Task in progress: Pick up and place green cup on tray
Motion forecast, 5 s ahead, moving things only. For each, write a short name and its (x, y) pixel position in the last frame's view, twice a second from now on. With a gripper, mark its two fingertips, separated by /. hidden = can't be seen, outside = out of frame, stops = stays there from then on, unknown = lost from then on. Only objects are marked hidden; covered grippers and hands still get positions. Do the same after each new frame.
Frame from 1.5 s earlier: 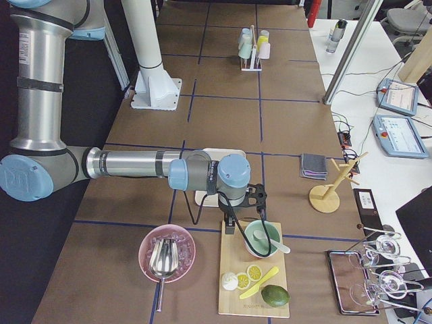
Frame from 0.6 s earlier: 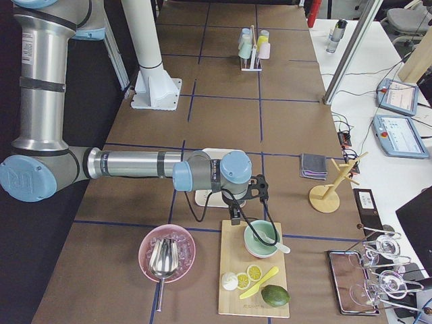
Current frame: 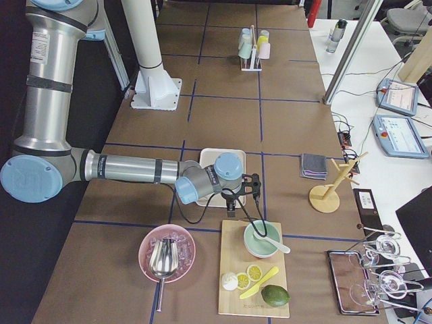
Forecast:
cream rectangular tray: (221, 178) (221, 178) (221, 178) (221, 178) (221, 175) (224, 166) (227, 157) (240, 133) (242, 115) (238, 108) (234, 100)
robot's right gripper: (231, 191)/(232, 212) (226, 194)/(227, 212) (222, 197)/(223, 210) (220, 200)/(220, 209) (219, 205)/(219, 207) (220, 200)/(220, 201) (229, 182)/(229, 183) (242, 155)/(242, 156) (247, 122)/(247, 123) (238, 113)/(238, 114) (232, 115)/(232, 115)

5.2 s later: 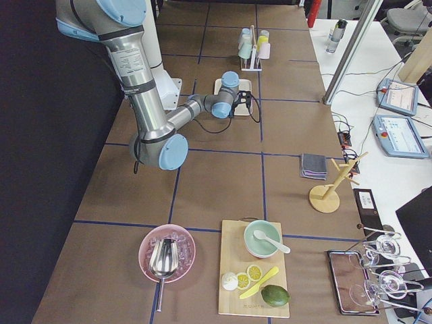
robot's left gripper: outside outside outside outside outside outside/(240, 0) outside/(240, 0) outside outside outside outside
robot's right gripper: (232, 115)/(232, 116) (231, 117)/(231, 118) (233, 115)/(232, 120) (237, 105)/(236, 119) (248, 109)/(249, 122) (258, 128)/(264, 142) (248, 165)/(258, 182) (224, 196)/(233, 217) (218, 200)/(224, 224) stops

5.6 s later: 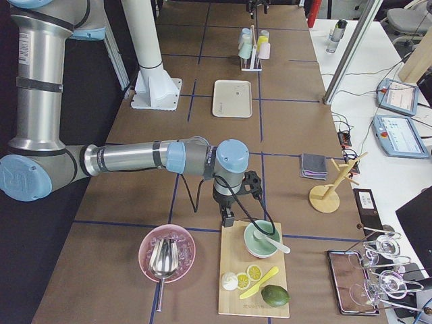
robot's left gripper: (263, 16)/(251, 21) (256, 22)/(242, 26) (251, 23)/(238, 24) (244, 31)/(232, 29) (243, 38)/(232, 35) (245, 45)/(234, 41) (248, 51)/(237, 48) (250, 52)/(239, 49) (250, 54)/(239, 51) (250, 54)/(240, 51) (251, 53)/(243, 51)
robot's right gripper: (219, 200)/(225, 223) (219, 200)/(225, 223) (217, 201)/(223, 224) (214, 203)/(219, 226) stops

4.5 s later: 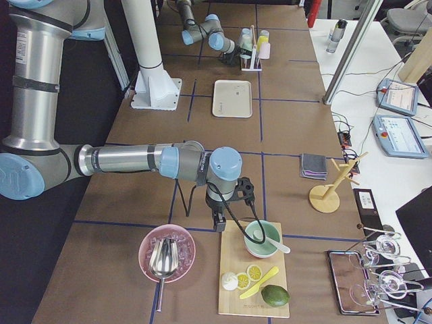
green cup: (246, 50) (247, 47) (247, 40) (246, 32) (245, 24) (243, 26) (241, 31) (242, 37) (243, 43) (244, 51) (242, 63)
robot's left gripper: (250, 54)/(240, 51) (251, 53)/(243, 51) (253, 48)/(245, 46) (252, 38)/(244, 38) (249, 29)/(241, 30) (248, 28)/(238, 32) (247, 31)/(237, 38) (246, 32)/(237, 39) (249, 43)/(242, 47) (251, 52)/(244, 52) (250, 64)/(243, 65)

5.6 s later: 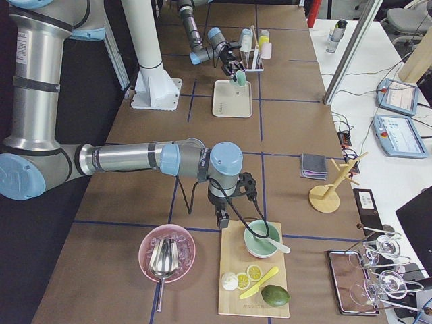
green cup: (239, 78) (239, 84) (239, 88) (240, 89) stops
robot's left gripper: (243, 81)/(235, 82) (243, 86)/(235, 89) (244, 87)/(234, 90) (245, 86)/(234, 90) (245, 86)/(235, 90) (245, 85)/(234, 89) (252, 74)/(240, 79) (262, 55)/(250, 60) (264, 46)/(251, 54) (262, 35)/(250, 43) (267, 17)/(256, 24)
robot's right gripper: (215, 201)/(220, 224) (215, 201)/(220, 224) (215, 201)/(220, 224) (215, 201)/(220, 224) (215, 201)/(220, 224) (215, 200)/(221, 223) (216, 200)/(221, 223) (220, 196)/(225, 219) stops

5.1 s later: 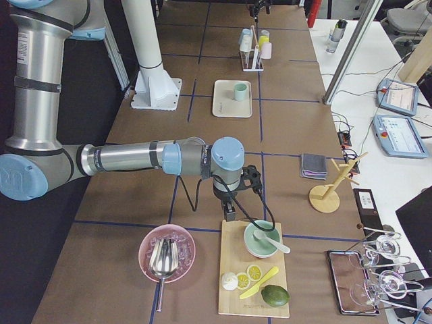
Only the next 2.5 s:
robot's left gripper: (267, 14)/(257, 21) outside outside outside stops

